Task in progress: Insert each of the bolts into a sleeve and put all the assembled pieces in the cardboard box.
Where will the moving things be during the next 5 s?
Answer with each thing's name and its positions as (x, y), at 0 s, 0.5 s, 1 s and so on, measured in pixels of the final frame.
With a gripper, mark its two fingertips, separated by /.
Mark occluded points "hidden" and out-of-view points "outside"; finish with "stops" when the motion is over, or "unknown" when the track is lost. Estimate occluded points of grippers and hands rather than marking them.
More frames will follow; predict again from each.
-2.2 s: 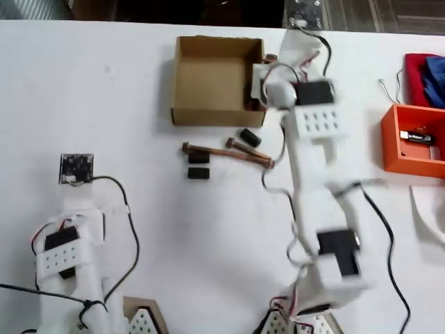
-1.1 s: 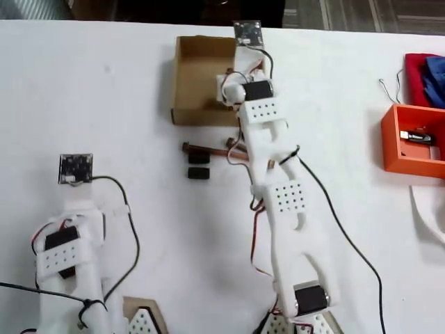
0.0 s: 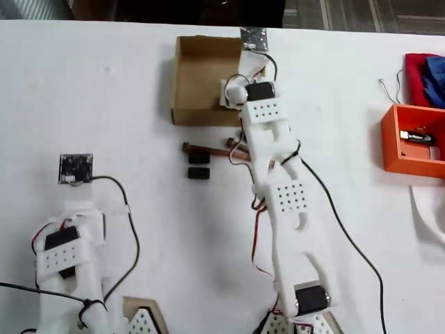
left gripper: (78, 233)/(89, 233) (78, 233)/(89, 233) (78, 233)/(89, 233) (78, 233)/(89, 233) (78, 233)/(89, 233) (78, 233)/(89, 233) (74, 234)/(85, 233) (57, 240)/(67, 235) (57, 240)/(67, 235) (58, 239)/(69, 234) (72, 220)/(83, 218)
right gripper: (231, 97)/(243, 95) (230, 98)/(246, 95) (237, 74)/(255, 74) (251, 85)/(269, 83) (204, 165)/(218, 152) (199, 175)/(209, 158) (197, 177)/(202, 158) (195, 181)/(199, 163) (196, 180)/(199, 166) (207, 166)/(213, 156) (281, 166)/(292, 161)

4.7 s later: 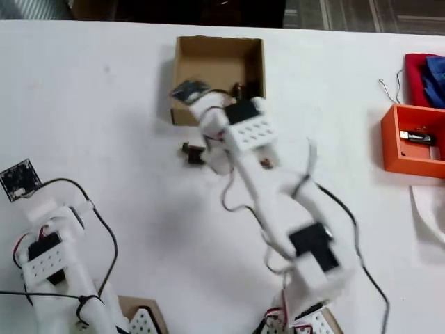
copper bolt: (252, 159) (252, 159) (252, 159) (252, 159) (252, 159) (252, 159) (252, 159) (252, 159) (251, 162) (241, 148) hidden
left gripper: (59, 238)/(70, 233) (81, 207)/(92, 209) (175, 154)/(185, 167) (227, 134)/(231, 154) (248, 138)/(246, 159) (260, 150)/(257, 170) (260, 150)/(257, 170) (260, 150)/(257, 170) (261, 157)/(259, 167) (252, 142)/(254, 149) (165, 128)/(171, 134)
right gripper: (214, 157)/(223, 148) (325, 172)/(337, 169) (381, 215)/(389, 224) (396, 235)/(404, 244) (399, 238)/(407, 247) stops

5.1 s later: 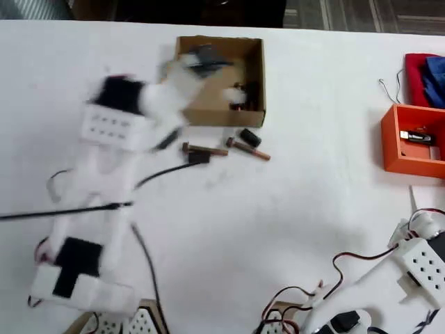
black sleeve: hidden hidden hidden hidden hidden hidden (253, 174) (223, 152) (220, 142) (216, 131) (224, 125)
copper bolt: hidden (110, 186) (110, 180) (108, 178) (96, 178) (75, 167) (56, 154) (42, 132) (167, 85) (197, 89) (209, 90)
left gripper: (144, 125)/(150, 131) (108, 170)/(116, 172) (108, 163)/(117, 164) (106, 160)/(115, 162) (93, 162)/(103, 164) (68, 161)/(82, 162) (46, 155)/(62, 154) (30, 132)/(48, 125) (145, 72)/(167, 72) (177, 75)/(199, 76) (191, 77)/(213, 79)
right gripper: (399, 237)/(407, 246) (372, 212)/(382, 219) (349, 195)/(362, 197) (332, 184)/(347, 182) (314, 181)/(329, 178) (278, 180)/(295, 175) (243, 176)/(261, 167) (211, 159)/(231, 142) (208, 144)/(227, 134) (206, 135)/(222, 123) (213, 132)/(231, 115)

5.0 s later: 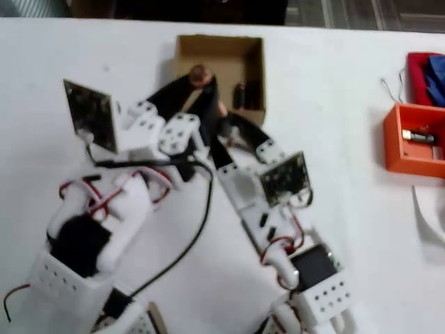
black sleeve: (224, 125) (225, 126) hidden (222, 128) (222, 128) hidden (223, 140) hidden hidden hidden hidden
copper bolt: (209, 90) (220, 103) (221, 102) (222, 113) (223, 124) (224, 130) (224, 136) hidden hidden hidden (229, 86)
left gripper: (191, 77)/(213, 79) (202, 88)/(224, 93) (208, 82)/(230, 89) (210, 96)/(231, 103) (209, 104)/(234, 115) (176, 87)/(203, 95) (76, 95)/(96, 96) (64, 188)/(78, 186) (60, 237)/(71, 234) (64, 237)/(75, 234) (64, 237)/(75, 234)
right gripper: (213, 132)/(231, 115) (215, 132)/(233, 115) (215, 132)/(233, 116) (214, 133)/(232, 117) (213, 133)/(233, 118) (213, 133)/(233, 119) (214, 129)/(232, 120) (217, 94)/(232, 90) (219, 79)/(232, 77) (221, 86)/(233, 84) (225, 93)/(237, 91)

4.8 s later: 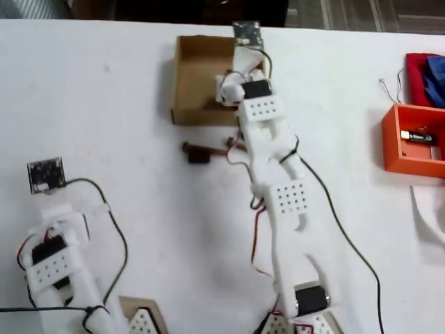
copper bolt: (229, 86) hidden hidden hidden hidden (229, 97) (231, 97) hidden hidden hidden (231, 97)
right gripper: (225, 91)/(237, 89) (225, 95)/(237, 93) (225, 95)/(237, 93) (224, 96)/(237, 94) (223, 95)/(239, 93) (232, 85)/(249, 85) (251, 81)/(269, 81) (220, 105)/(236, 98) (211, 128)/(222, 119) (203, 151)/(208, 139) (200, 161)/(203, 148)

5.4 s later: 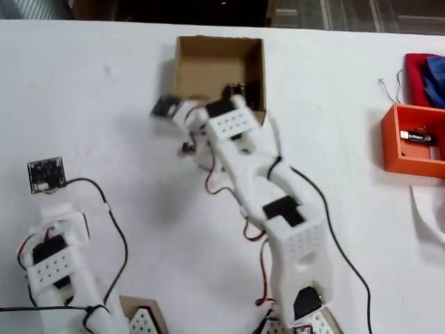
black sleeve: hidden hidden hidden (353, 111) (353, 111) (353, 113) (353, 113) (353, 113) (353, 113) (349, 114) (337, 114)
copper bolt: (204, 150) (204, 150) (204, 150) (204, 150) (204, 150) (204, 150) (204, 150) (201, 151) (183, 157) (125, 179) (111, 189)
left gripper: (64, 237)/(75, 234) (78, 213)/(90, 214) (133, 159)/(149, 163) (179, 145)/(195, 138) (184, 153)/(200, 141) (186, 154)/(201, 143) (188, 153)/(198, 144) (188, 149)/(196, 143) (176, 147)/(183, 144) (123, 166)/(132, 168) (111, 175)/(119, 177)
right gripper: (204, 153)/(210, 142) (275, 120)/(287, 114) (346, 124)/(360, 123) (346, 111)/(362, 109) (346, 111)/(362, 109) (344, 113)/(360, 111) (344, 113)/(360, 111) (344, 113)/(360, 111) (344, 113)/(360, 111) (341, 114)/(357, 111) (327, 115)/(344, 111)

